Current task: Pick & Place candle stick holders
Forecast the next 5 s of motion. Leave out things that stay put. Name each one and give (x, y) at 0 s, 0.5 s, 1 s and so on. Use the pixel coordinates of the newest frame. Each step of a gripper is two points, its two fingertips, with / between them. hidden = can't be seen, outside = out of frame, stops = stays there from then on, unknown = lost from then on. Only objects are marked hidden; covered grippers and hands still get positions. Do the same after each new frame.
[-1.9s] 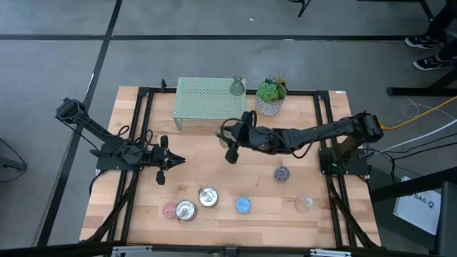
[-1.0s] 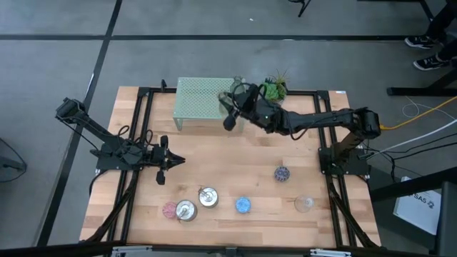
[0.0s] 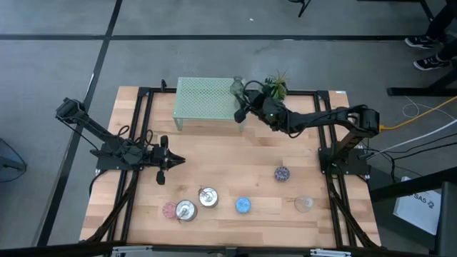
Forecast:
robot's right gripper: (236, 94)/(241, 90) (237, 94)/(241, 91) (234, 97)/(238, 93) (233, 99)/(240, 92) (235, 107)/(241, 100) (237, 116)/(238, 115) (239, 111)/(240, 110) (240, 107)/(241, 107) (237, 110)/(238, 109) (237, 107)/(237, 107) (239, 102)/(239, 102)

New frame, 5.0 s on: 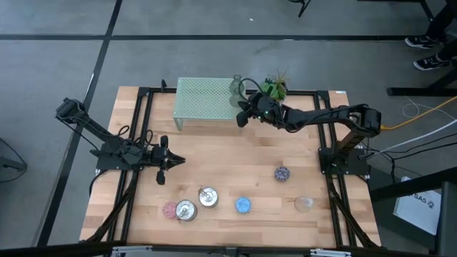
robot's right gripper: (239, 102)/(239, 102) (239, 101)/(240, 100) (231, 122)/(232, 121) (233, 161)/(233, 161) (232, 179)/(232, 178) (235, 185)/(236, 180) (248, 195)/(247, 186) (263, 203)/(264, 194) (291, 225)/(295, 216) (298, 217)/(304, 208) (302, 212)/(308, 204)

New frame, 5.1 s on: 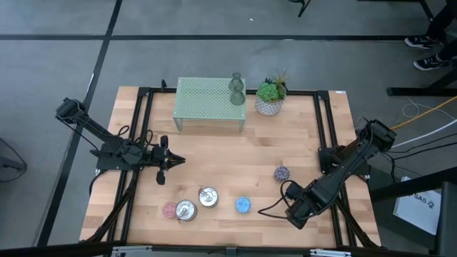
clear glass candle holder: hidden hidden hidden hidden hidden hidden hidden (258, 180) (252, 173) (249, 170) (245, 169)
robot's right gripper: (302, 212)/(308, 204) (305, 207)/(310, 202) (306, 205)/(308, 204) (304, 206)/(305, 205) (297, 199)/(299, 197) (285, 194)/(286, 193) (265, 191)/(265, 190) (258, 181)/(258, 179) (254, 171)/(254, 170) (253, 169)/(253, 167) (249, 169)/(250, 168)

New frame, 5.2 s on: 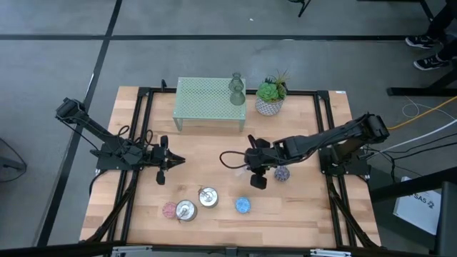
clear glass candle holder: (243, 168) (239, 151) (235, 130) (236, 113) (237, 109) (237, 107) (248, 125) (267, 156) hidden hidden hidden
purple patterned candle tin: (282, 173) (282, 173) (282, 173) (282, 173) (282, 173) (282, 173) (283, 174) (284, 174) (288, 175) stops
robot's right gripper: (248, 168)/(248, 167) (243, 156)/(243, 155) (241, 127)/(241, 125) (244, 112)/(244, 111) (246, 111)/(246, 109) (244, 109)/(244, 106) (242, 107)/(243, 104) (241, 115)/(242, 111) (262, 151)/(263, 148) (277, 179)/(280, 172) (275, 183)/(279, 173)

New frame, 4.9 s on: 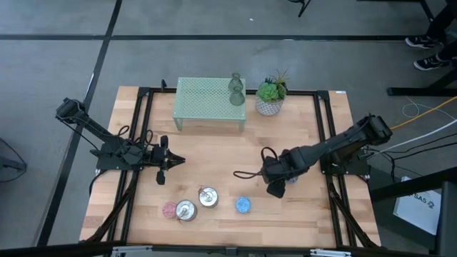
robot's right gripper: (275, 182)/(279, 173) (278, 176)/(281, 169) (280, 171)/(281, 167) (273, 177)/(273, 177) (263, 187)/(263, 187) (255, 166)/(256, 165) (258, 182)/(259, 181) (267, 191)/(268, 190) (266, 195)/(268, 185) (268, 197)/(271, 184) (269, 192)/(273, 184)

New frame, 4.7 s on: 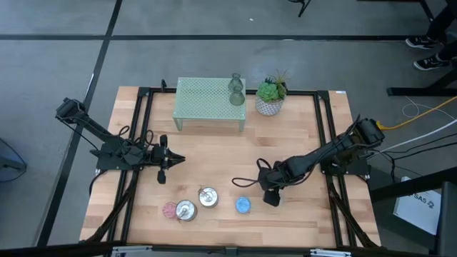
clear glass candle holder: (274, 193) (274, 193) (273, 192) hidden (240, 145) (236, 141) (238, 135) (240, 129) (236, 119) (230, 110) (240, 109)
robot's right gripper: (268, 195)/(272, 183) (270, 190)/(272, 185) (267, 189)/(270, 184) (248, 177)/(251, 171) (235, 146)/(238, 140) (229, 138)/(231, 132) (233, 139)/(235, 133) (233, 128)/(235, 122) (228, 112)/(232, 106) (222, 107)/(226, 102) (236, 104)/(240, 100)

